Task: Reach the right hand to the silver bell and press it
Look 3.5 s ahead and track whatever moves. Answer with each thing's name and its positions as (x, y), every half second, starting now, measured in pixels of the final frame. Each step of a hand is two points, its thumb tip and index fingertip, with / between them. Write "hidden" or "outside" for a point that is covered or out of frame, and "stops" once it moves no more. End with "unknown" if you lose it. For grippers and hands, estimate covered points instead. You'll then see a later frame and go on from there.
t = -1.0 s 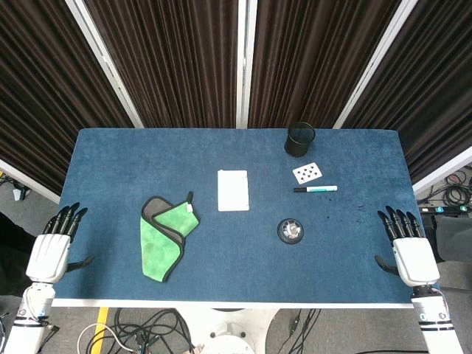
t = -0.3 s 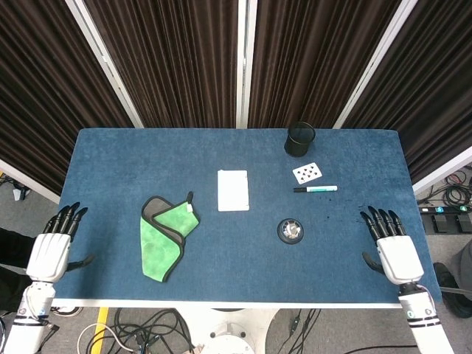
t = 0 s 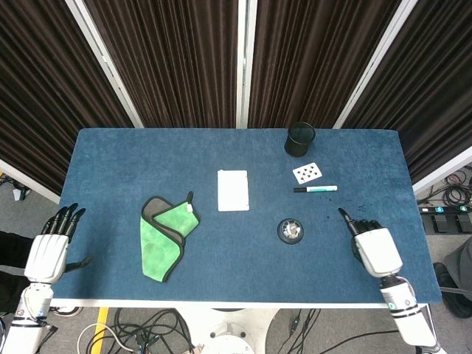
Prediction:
right robot hand: (355, 240)/(339, 209) (330, 245)/(314, 228) (318, 250)/(300, 224) (311, 252)/(293, 227) (311, 252)/(293, 227) (312, 251)/(294, 225) stops

